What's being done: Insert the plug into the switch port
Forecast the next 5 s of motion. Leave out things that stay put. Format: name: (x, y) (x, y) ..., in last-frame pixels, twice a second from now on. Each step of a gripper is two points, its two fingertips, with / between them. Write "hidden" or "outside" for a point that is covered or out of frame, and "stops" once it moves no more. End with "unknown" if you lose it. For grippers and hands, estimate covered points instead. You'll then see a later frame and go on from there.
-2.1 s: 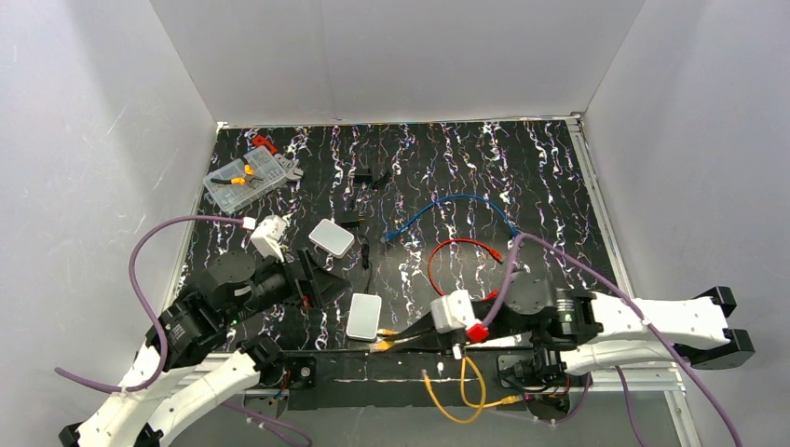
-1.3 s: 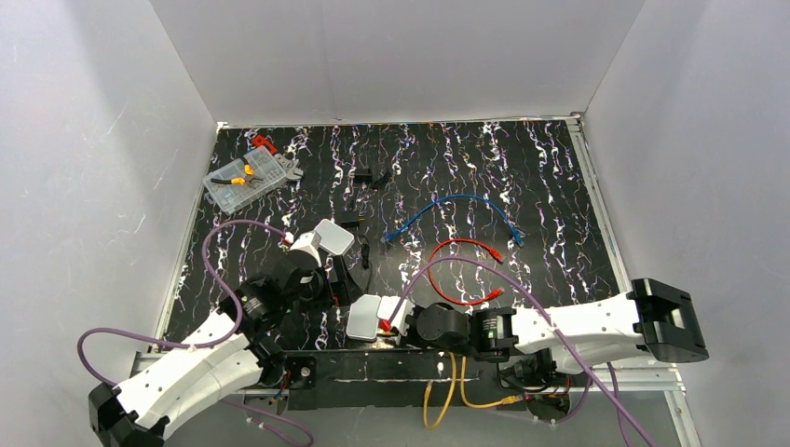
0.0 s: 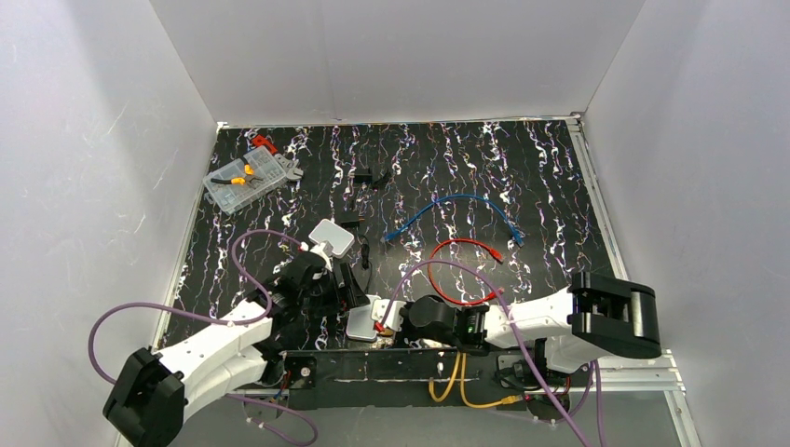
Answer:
yellow ethernet cable: (459, 368) (459, 368) (459, 368) (459, 368) (459, 368) (459, 368) (459, 368) (459, 368) (459, 368) (454, 373) (448, 380)

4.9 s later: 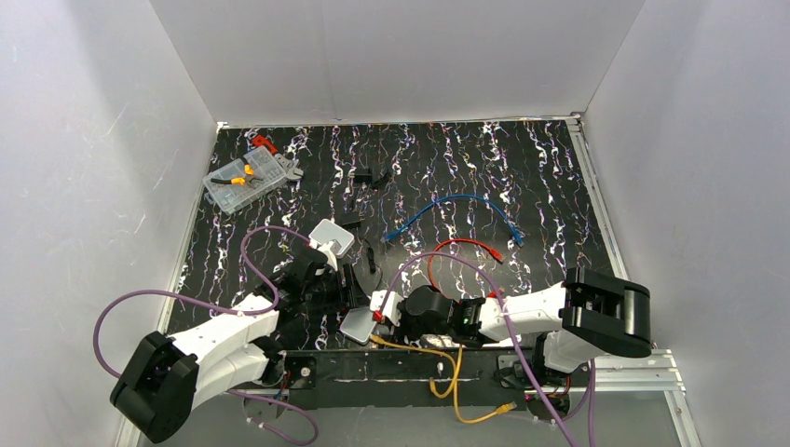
yellow ethernet cable: (437, 357) (433, 355) (428, 350) (428, 347) (429, 343) (430, 340) (431, 340) (433, 343) (439, 352) (444, 354) (447, 353)

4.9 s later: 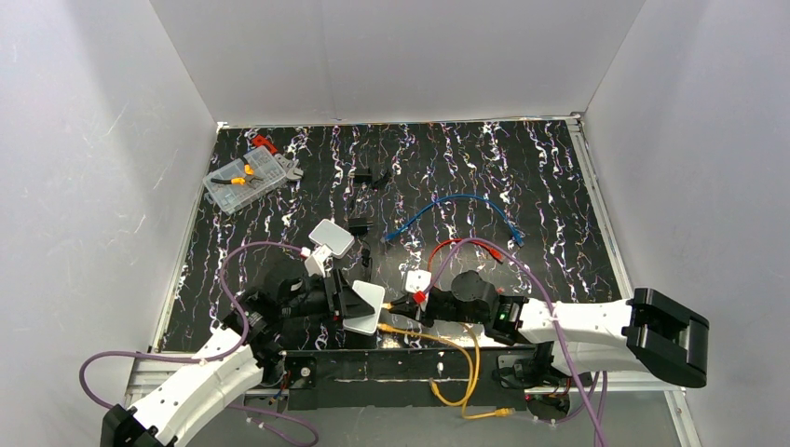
white network switch: (364, 307) (369, 301) (362, 270) (338, 234) (284, 211) (227, 215) hidden hidden hidden hidden (264, 261)
yellow ethernet cable: (454, 373) (456, 371) (444, 339) (411, 289) (345, 241) (283, 244) (260, 263) (287, 289) (296, 274) (303, 254) (310, 234)
yellow ethernet cable: (447, 353) (447, 351) (431, 319) (399, 272) (347, 232) (289, 237) (264, 252) (287, 252) (291, 243) (293, 233) (296, 223)
black power adapter with cord: (360, 237) (364, 239) (372, 266) (377, 289) hidden (252, 266) (247, 264) (282, 270) (283, 274) (281, 279) (279, 284)
robot's left gripper: (365, 315)/(374, 311) (371, 307)/(374, 306) (366, 271)/(370, 270) (336, 228)/(341, 228) (277, 216)/(284, 214) (207, 232)/(215, 228) (242, 241)/(249, 238) (262, 255)/(267, 250) (264, 252)/(267, 247) (267, 270)/(279, 244) (270, 275)/(286, 243)
robot's right gripper: (390, 306)/(390, 306) (394, 303)/(394, 302) (389, 279)/(394, 265) (417, 263)/(426, 243) (414, 268)/(422, 247) (404, 277)/(410, 257) (402, 280)/(408, 260) (408, 287)/(414, 267) (409, 292)/(414, 273) (412, 284)/(421, 265) (404, 269)/(416, 250)

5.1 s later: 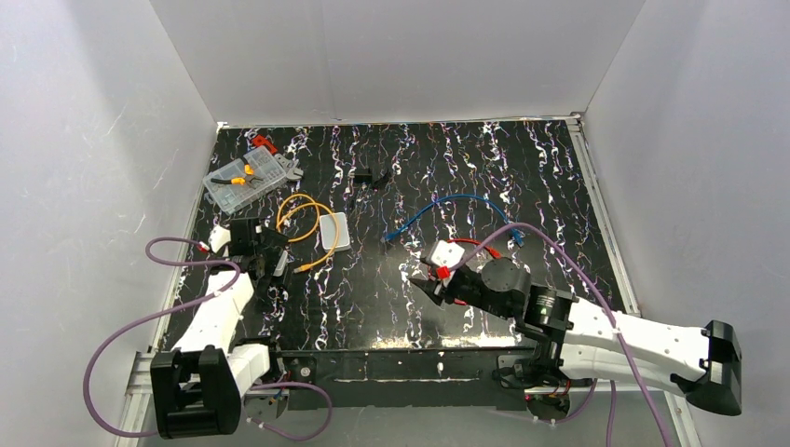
white network switch: (334, 231) (334, 231) (334, 231) (335, 231) (336, 232) (338, 231) (342, 231) (345, 230) (347, 241) (357, 267) (379, 287)
robot's left gripper: (270, 274)/(284, 243) (278, 268)/(294, 237) (326, 269)/(348, 247) (331, 266)/(356, 248) (321, 252)/(348, 236) (325, 234)/(355, 223) (332, 229)/(364, 227) (337, 232)/(359, 233) (336, 251)/(360, 256) (352, 271)/(375, 281) (378, 287)/(395, 305)
robot's right gripper: (409, 278)/(419, 259) (399, 249)/(417, 228) (392, 228)/(413, 211) (398, 235)/(419, 218) (401, 238)/(422, 221) (405, 241)/(426, 224) (409, 246)/(429, 229) (411, 249)/(431, 232) (419, 251)/(440, 235) (432, 258)/(452, 240) (452, 282)/(467, 261)

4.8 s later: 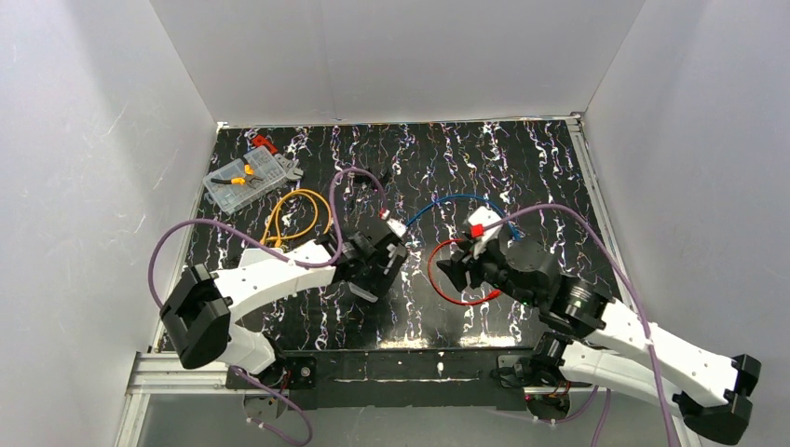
white network switch: (372, 283) (390, 293) (396, 295) (396, 295) hidden hidden hidden hidden (392, 263) stops
robot's left gripper: (360, 275)/(382, 289) (383, 287)/(399, 305) (384, 278)/(405, 306) (377, 275)/(404, 300) (398, 321)/(426, 336) (416, 325)/(443, 338) (404, 311)/(433, 326) (387, 286)/(418, 298) (372, 272)/(403, 280) (341, 263)/(375, 267) (307, 268)/(342, 269)
robot's right gripper: (438, 261)/(457, 243) (453, 286)/(468, 265) (454, 291)/(469, 270) (456, 292)/(472, 271) (457, 291)/(473, 270) (457, 291)/(474, 270) (456, 291)/(472, 271) (453, 292)/(470, 271) (442, 280)/(461, 261) (411, 239)/(433, 223) (383, 202)/(404, 188)

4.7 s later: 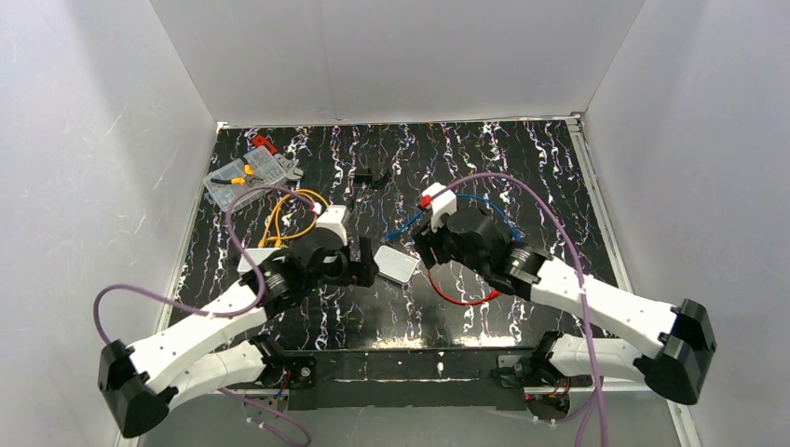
black power adapter with cord: (368, 179) (368, 179) (368, 179) (368, 179) (368, 179) (368, 179) (368, 179) (367, 177) (371, 181) (376, 191) (386, 203)
robot's left gripper: (345, 263)/(378, 268) (310, 267)/(344, 268) (295, 269)/(329, 271) (296, 270)/(331, 274) (296, 271)/(331, 275) (297, 271)/(331, 275) (297, 272)/(331, 275) (302, 274)/(336, 278) (305, 276)/(338, 280) (312, 279)/(345, 282) (331, 272)/(362, 276)
robot's right gripper: (414, 243)/(436, 227) (384, 204)/(405, 189) (384, 182)/(406, 177) (381, 179)/(401, 183) (374, 175)/(392, 183) (375, 170)/(388, 178) (380, 174)/(383, 176) (381, 176)/(381, 176) (387, 196)/(387, 196) (387, 193)/(387, 193) (400, 198)/(400, 198)

